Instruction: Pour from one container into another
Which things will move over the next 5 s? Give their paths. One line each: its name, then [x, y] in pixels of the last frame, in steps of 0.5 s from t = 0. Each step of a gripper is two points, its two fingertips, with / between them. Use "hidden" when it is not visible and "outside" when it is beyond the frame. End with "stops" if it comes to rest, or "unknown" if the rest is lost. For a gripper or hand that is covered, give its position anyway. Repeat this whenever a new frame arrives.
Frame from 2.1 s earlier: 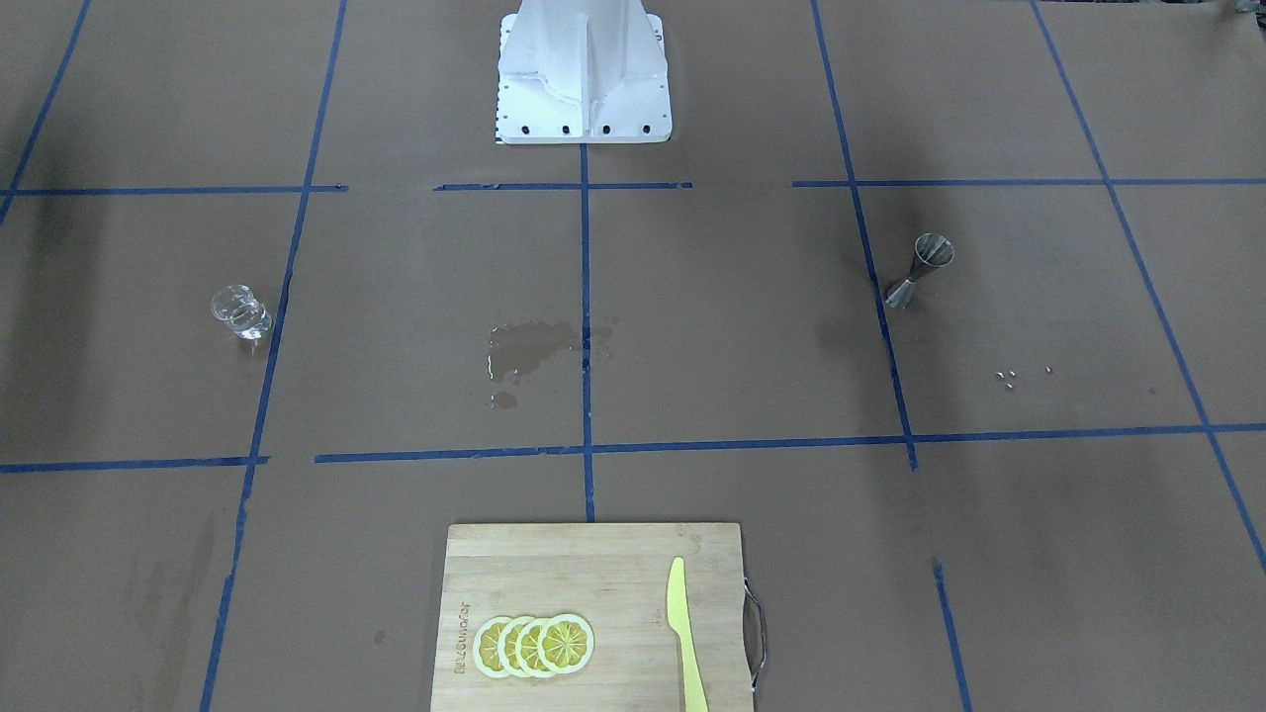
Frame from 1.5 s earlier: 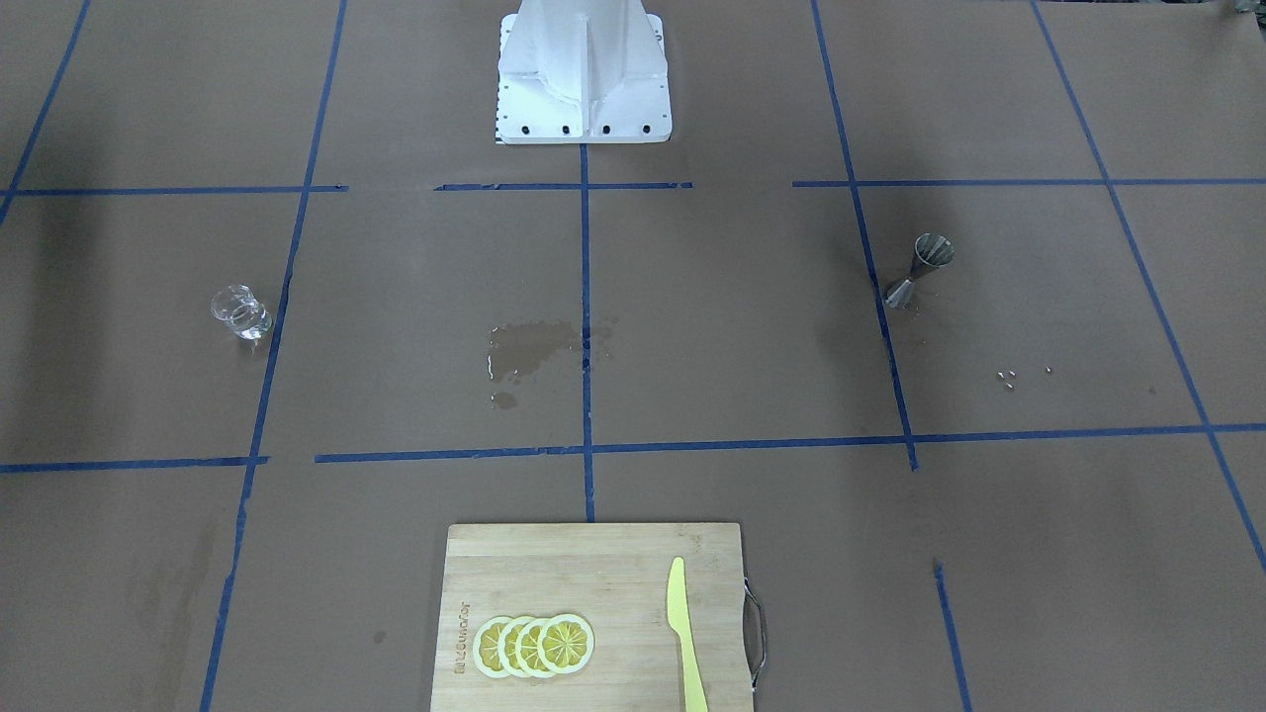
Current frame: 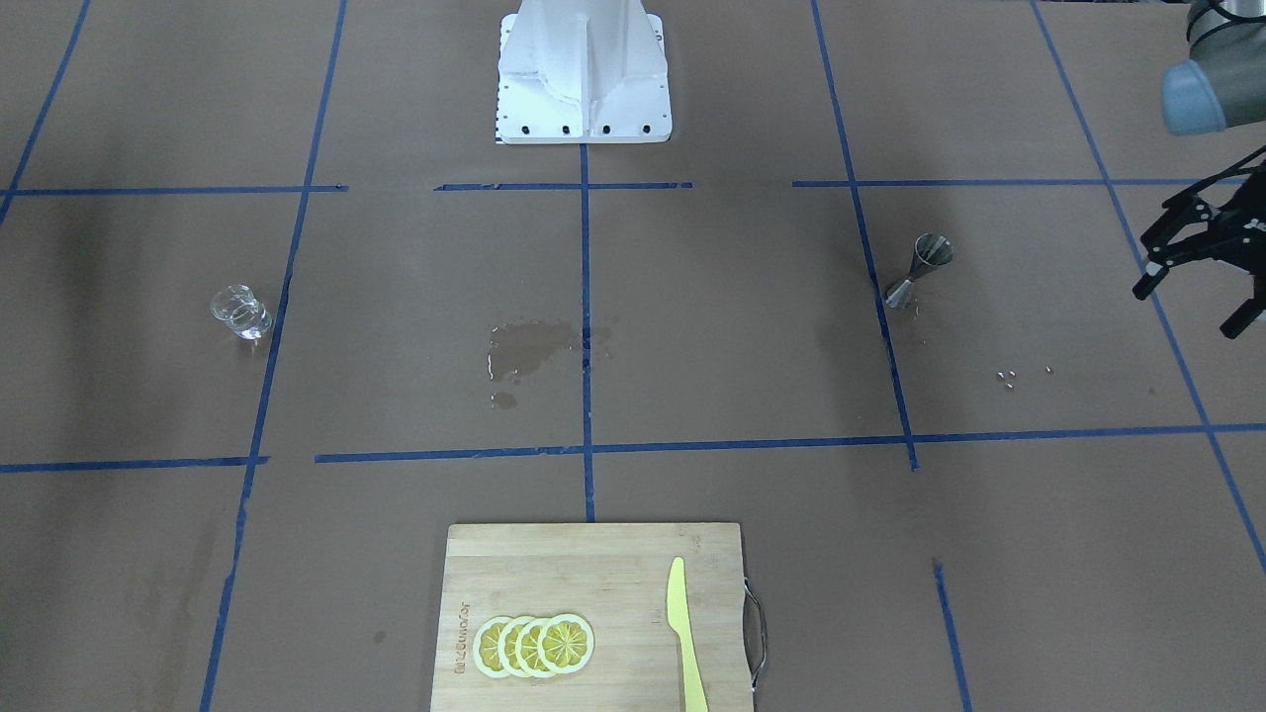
robot's left gripper: [1229, 335]/[1145, 299] [1084, 307]/[1010, 278] [1012, 279]/[941, 259] [982, 263]/[912, 248] [972, 266]/[904, 255] [955, 279]/[890, 270] [939, 291]/[880, 283] [935, 296]/[896, 291] [932, 296]/[900, 292] [932, 297]/[901, 294] [927, 295]/[912, 293]

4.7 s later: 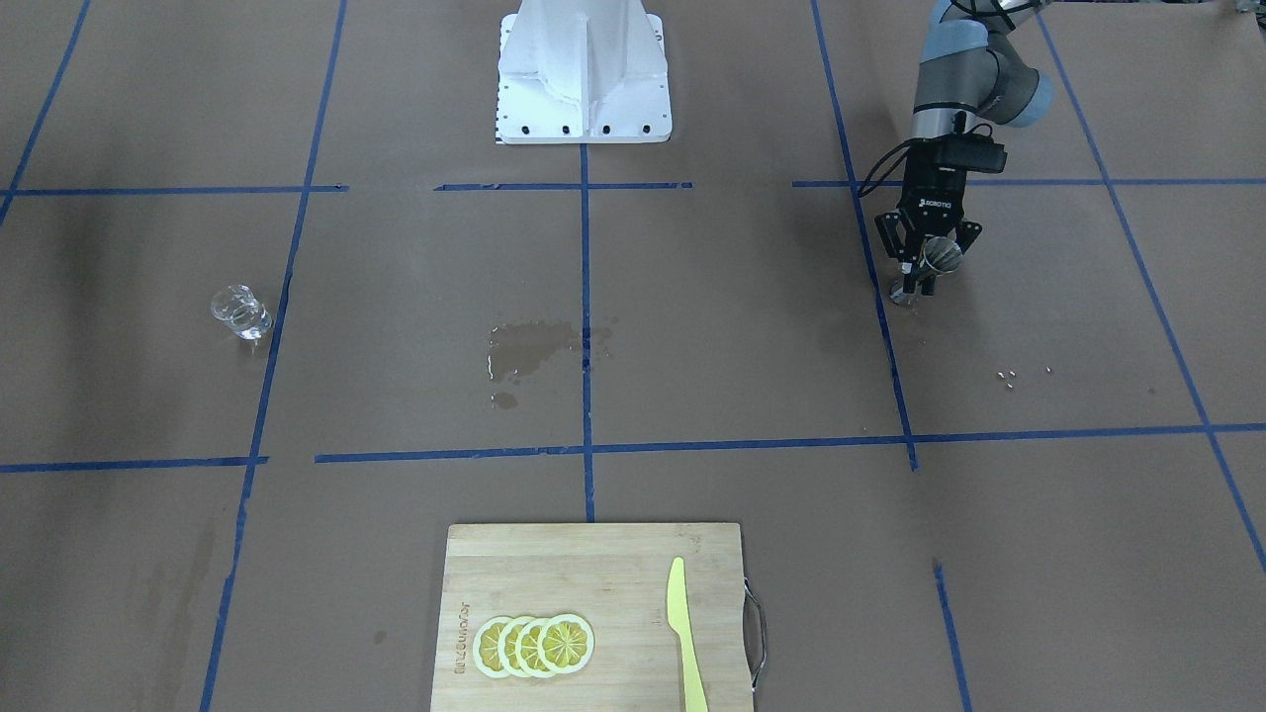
steel jigger: [926, 271] [933, 264] [923, 239] [900, 223] [866, 218] [742, 255] [622, 289] [593, 282] [580, 278] stops
robot's left gripper: [930, 298]/[904, 295] [930, 290]/[915, 287] [928, 274]/[913, 269] [895, 254]/[881, 246] [830, 252]/[819, 242] [724, 285]/[717, 272] [605, 324]/[598, 310] [575, 325]/[569, 311] [567, 308]/[563, 294] stops
robot's right gripper: outside outside outside outside outside outside outside [116, 291]/[26, 311] [182, 244]/[97, 265] [241, 238]/[161, 252] [257, 245]/[175, 256]

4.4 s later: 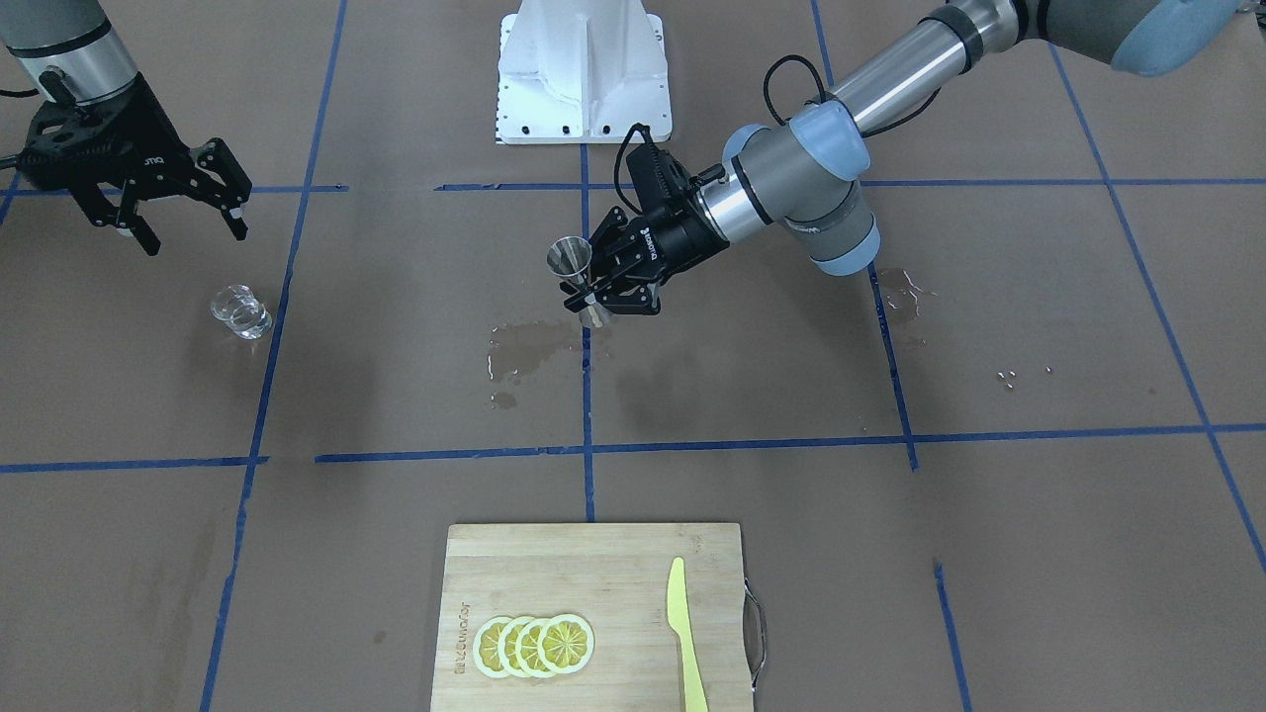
robot's right gripper: [239, 239]/[158, 252] [254, 243]/[173, 254] [261, 258]/[179, 264] [262, 275]/[182, 282] [257, 280]/[178, 284] [261, 289]/[185, 293] [274, 303]/[200, 305] [289, 314]/[219, 316] [280, 321]/[220, 322] [270, 324]/[223, 325] [262, 327]/[223, 327]

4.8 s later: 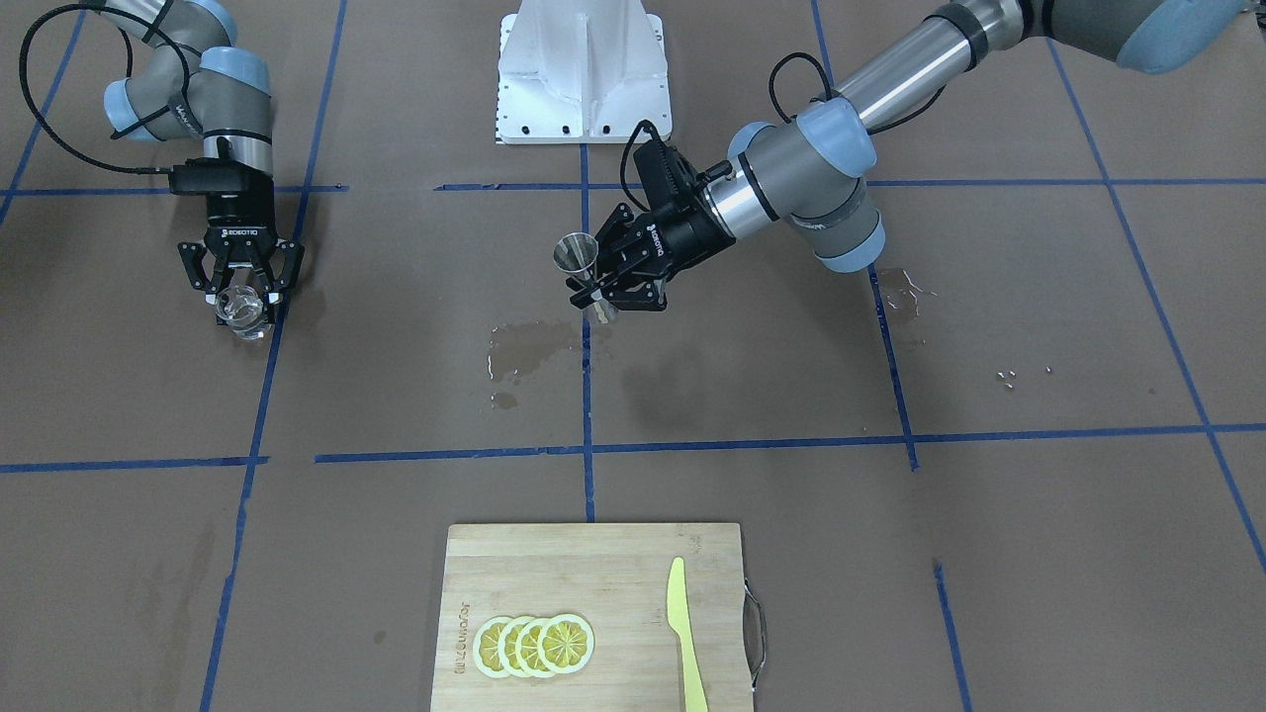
small clear glass cup: [243, 312] [246, 308] [249, 304] [255, 292] [266, 280] [304, 274] [366, 260] [436, 243] [506, 226] [512, 226] [516, 227]
robot's right gripper: [266, 325]/[223, 326] [263, 325]/[224, 326] [269, 320]/[228, 322] [281, 313]/[239, 318] [291, 297]/[245, 305] [321, 290]/[274, 300] [410, 290]/[364, 299] [478, 273]/[434, 279] [527, 249]/[485, 254] [544, 246]/[504, 249] [536, 255]/[497, 255]

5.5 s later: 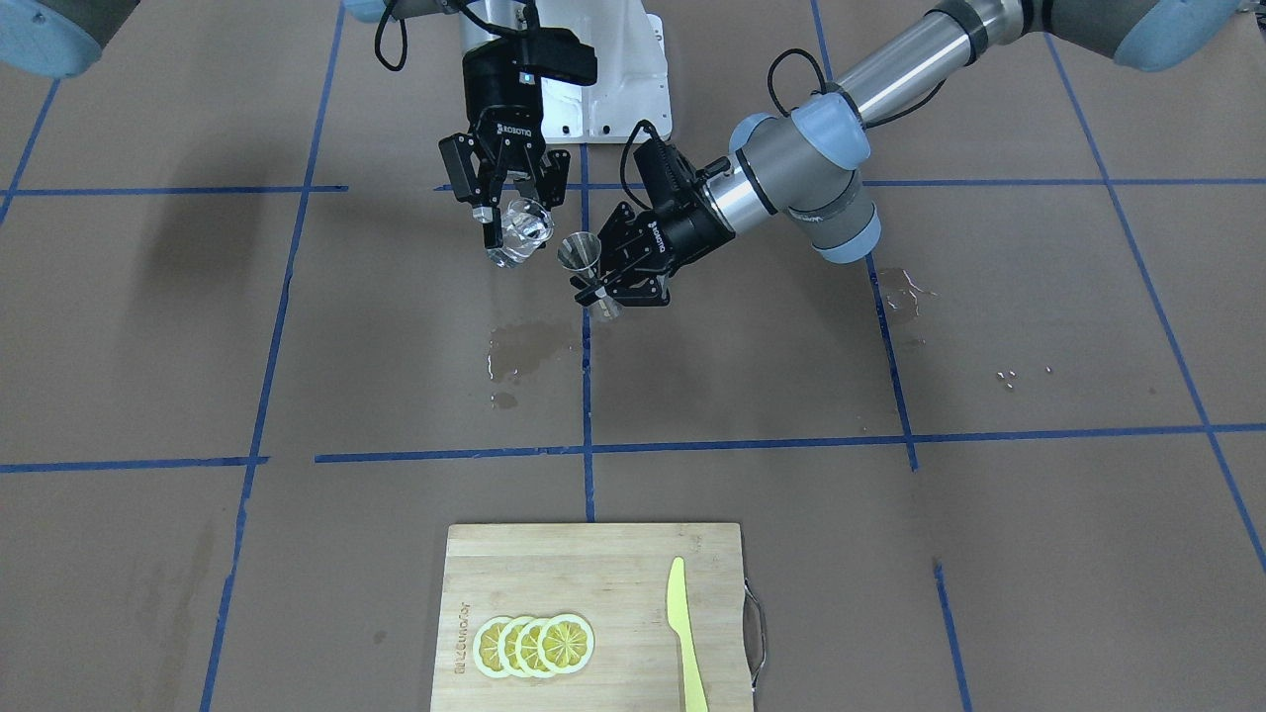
small clear glass cup: [520, 227] [523, 227] [527, 226] [530, 226] [530, 224] [531, 223] [532, 222] [531, 220] [531, 219] [535, 214] [542, 206]
robot's right gripper: [535, 256]/[497, 256] [544, 255]/[507, 253] [544, 256]/[510, 253] [541, 255]/[511, 249] [538, 253]/[513, 245] [538, 251]/[515, 242] [537, 250]/[516, 239] [534, 249]/[515, 238] [535, 248]/[516, 237] [538, 246]/[520, 235] [548, 237]/[526, 226]

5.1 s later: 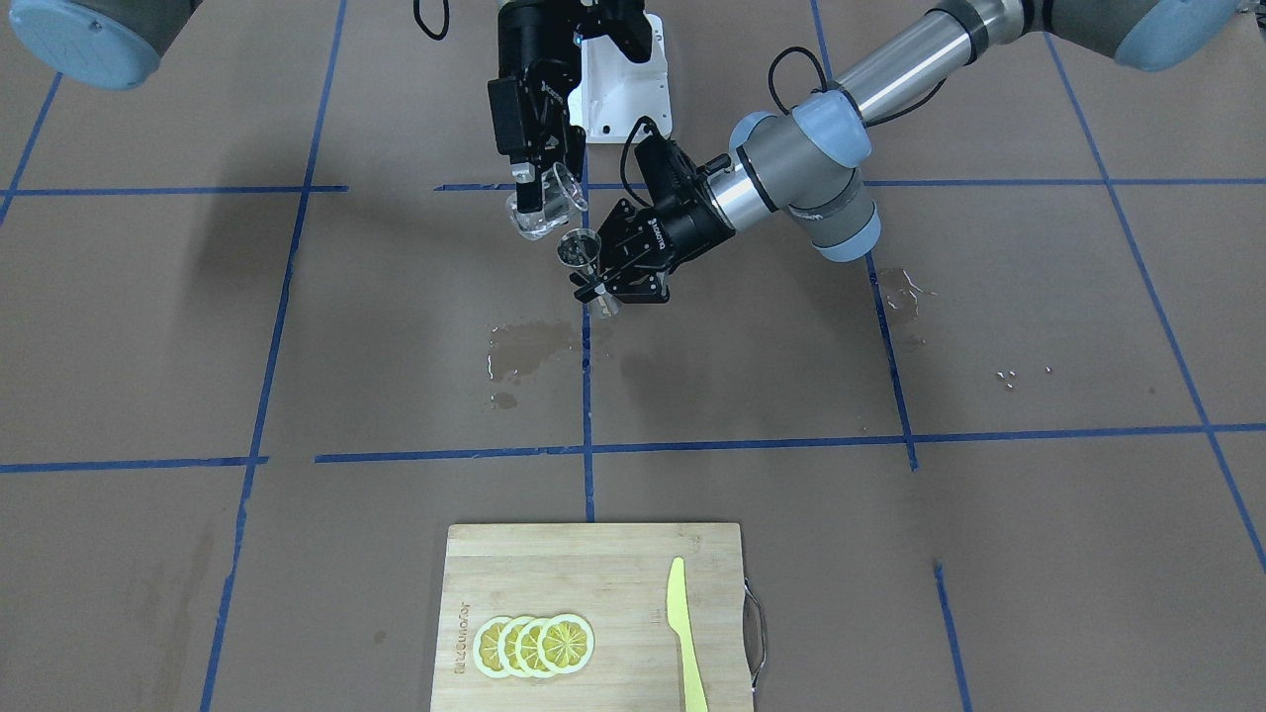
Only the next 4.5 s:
steel jigger: [589, 269] [590, 268] [593, 267] [619, 259] [681, 251] [796, 242] [911, 232] [972, 236] [982, 240] [979, 243]
small clear glass cup: [544, 204] [523, 219] [500, 235] [462, 256] [440, 270] stops
robot's left gripper: [577, 299]/[573, 285] [577, 298]/[573, 284] [579, 298]/[575, 285] [588, 296]/[583, 282] [652, 285]/[645, 270] [759, 269]/[751, 256] [889, 265]/[876, 253] [964, 273]/[949, 263] [978, 278]/[962, 269] [966, 277]/[950, 271]
robot's right gripper: [555, 232]/[531, 223] [577, 225]/[539, 224] [520, 263]/[474, 266] [468, 289]/[418, 292] stops

